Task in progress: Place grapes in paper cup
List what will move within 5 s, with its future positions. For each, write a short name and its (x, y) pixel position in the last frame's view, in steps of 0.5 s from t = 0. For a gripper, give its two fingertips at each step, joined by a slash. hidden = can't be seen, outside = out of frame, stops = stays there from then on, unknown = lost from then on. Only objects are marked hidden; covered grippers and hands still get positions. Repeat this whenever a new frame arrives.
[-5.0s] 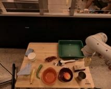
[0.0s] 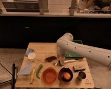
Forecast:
robot's right gripper: (62, 63)/(59, 52) (61, 64)/(57, 53) (60, 64)/(56, 53) (58, 64)/(54, 53) (56, 65)/(52, 54) (55, 65)/(51, 55) (54, 65)/(51, 55) (54, 66)/(50, 56) (53, 66)/(50, 56) (53, 66)/(50, 57) (53, 67)/(50, 58)

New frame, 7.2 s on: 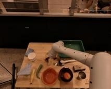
dark red grape bunch: (51, 59) (50, 59) (49, 59) (49, 58) (48, 58) (48, 58) (47, 58) (46, 58) (44, 59) (43, 59) (42, 59)
robot's right gripper: (49, 65)/(47, 55) (48, 62)/(48, 58) (48, 61)/(48, 60) (48, 60)/(48, 59) (48, 58)/(47, 57) (47, 57)/(47, 56) (47, 55)/(47, 55) (46, 55)/(46, 54) (44, 55)/(44, 54) (43, 56)/(42, 55) (42, 56)/(41, 56)

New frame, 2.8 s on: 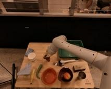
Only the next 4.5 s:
dark red grape bunch: (47, 58) (46, 58) (45, 58) (44, 59) (42, 59) (41, 59) (40, 60) (39, 60) (38, 60) (37, 61)
robot's right gripper: (47, 56)/(47, 55) (47, 55)/(46, 54) (45, 55)/(45, 54) (44, 55)/(44, 55) (42, 56)/(42, 55) (41, 57)/(40, 56) (39, 58)/(38, 57) (37, 58)/(37, 58) (37, 59)/(36, 58) (37, 59)/(36, 59)

